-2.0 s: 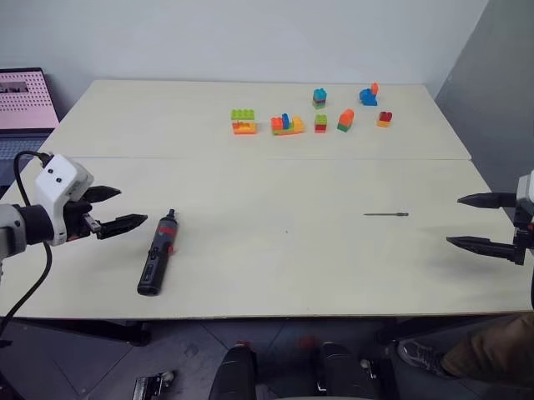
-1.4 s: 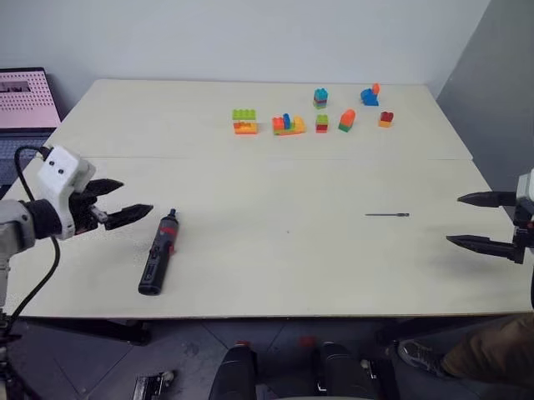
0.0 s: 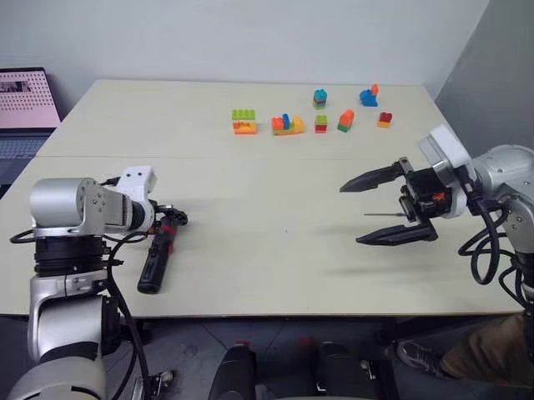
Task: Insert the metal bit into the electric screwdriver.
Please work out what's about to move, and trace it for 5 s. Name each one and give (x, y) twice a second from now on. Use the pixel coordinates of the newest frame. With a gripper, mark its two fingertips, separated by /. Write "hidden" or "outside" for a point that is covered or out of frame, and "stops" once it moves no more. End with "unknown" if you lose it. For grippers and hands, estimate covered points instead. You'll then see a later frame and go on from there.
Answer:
black electric screwdriver: (159, 253) (159, 253) (173, 238) (234, 206) (292, 190) (282, 195) (271, 199) (261, 199) (259, 197) stops
thin metal bit: (387, 214) (387, 214) (388, 215) (390, 216) (389, 215) (385, 214) (378, 211) (372, 208) (373, 212) (374, 216) (374, 216)
left gripper: (143, 225)/(180, 229) (151, 228)/(179, 233) (172, 211)/(192, 216) (234, 175)/(257, 181) (291, 161)/(312, 168) (279, 166)/(300, 175) (267, 171)/(286, 180) (258, 173)/(276, 183) (255, 171)/(274, 181) (252, 168)/(270, 177) (252, 168)/(270, 177)
right gripper: (340, 190)/(355, 240) (338, 194)/(355, 245) (346, 193)/(361, 243) (361, 179)/(365, 230) (364, 169)/(358, 219) (367, 176)/(362, 222) (373, 185)/(371, 224) (372, 198)/(372, 231) (373, 197)/(373, 216) (377, 196)/(376, 198) (372, 201)/(373, 214)

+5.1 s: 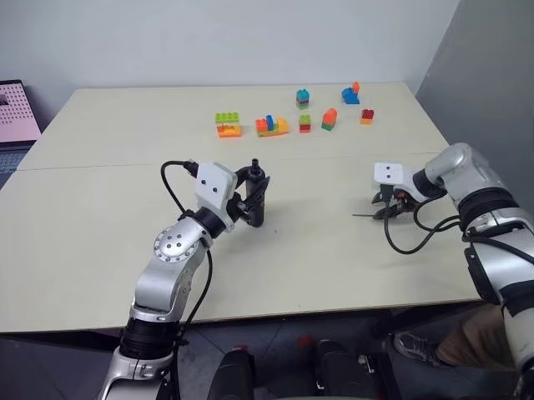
black electric screwdriver: (255, 195) (254, 196) (255, 190) (265, 181) (275, 176) (280, 175) (276, 175) (275, 176) (275, 179) (289, 209) (291, 223)
thin metal bit: (374, 216) (374, 216) (359, 189) (342, 138) (324, 94) (301, 74) (282, 83) (280, 93) (281, 97) (294, 121) (303, 140)
left gripper: (252, 168)/(270, 177) (249, 170)/(268, 178) (251, 163)/(270, 172) (259, 156)/(278, 162) (268, 152)/(287, 157) (273, 152)/(293, 155) (268, 152)/(289, 155) (268, 153)/(288, 156) (269, 155)/(287, 161) (293, 181)/(307, 197) (298, 195)/(310, 216)
right gripper: (371, 202)/(372, 217) (372, 212)/(372, 218) (359, 188)/(358, 192) (340, 137)/(338, 141) (323, 96)/(320, 100) (301, 75)/(297, 79) (282, 83)/(278, 86) (280, 93)/(276, 97) (282, 98)/(278, 102) (294, 123)/(291, 127) (302, 143)/(299, 148)

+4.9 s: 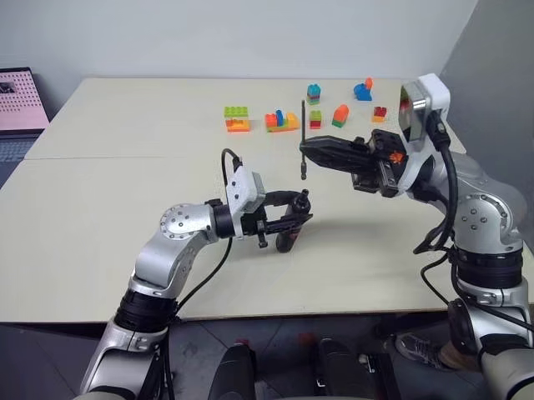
black electric screwdriver: (293, 223) (285, 223) (282, 223) stops
thin metal bit: (304, 140) (299, 144) (285, 158) (276, 162) (281, 168) (279, 170) (277, 169) (278, 174) (275, 176) (279, 176) (284, 178)
left gripper: (302, 195)/(313, 216) (287, 196)/(300, 218) (283, 198)/(296, 218) (283, 198)/(295, 218) (282, 198)/(295, 219) stops
right gripper: (302, 143)/(300, 148) (297, 146)/(295, 151) (283, 158)/(281, 163) (275, 162)/(273, 167) (280, 169)/(278, 174) (278, 171)/(276, 176) (276, 169)/(274, 174) (277, 176)/(276, 181) (276, 182)/(275, 187) (279, 184)/(277, 189) (281, 186)/(279, 191)

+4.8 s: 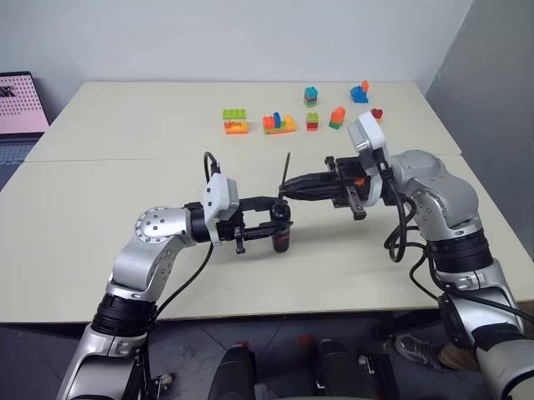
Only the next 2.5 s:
black electric screwdriver: (280, 225) (280, 225) (281, 225) (260, 197) (267, 196) (279, 204)
thin metal bit: (285, 177) (282, 179) (282, 183) (278, 170) (309, 200) (331, 226)
left gripper: (280, 201)/(293, 223) (280, 200)/(293, 222) (282, 201)/(295, 223) (266, 181)/(277, 202) (283, 188)/(283, 209) (301, 194)/(297, 227)
right gripper: (281, 186)/(279, 191) (279, 186)/(278, 191) (280, 191)/(279, 196) (329, 168)/(326, 196) (361, 173)/(360, 212) (372, 185)/(371, 225)

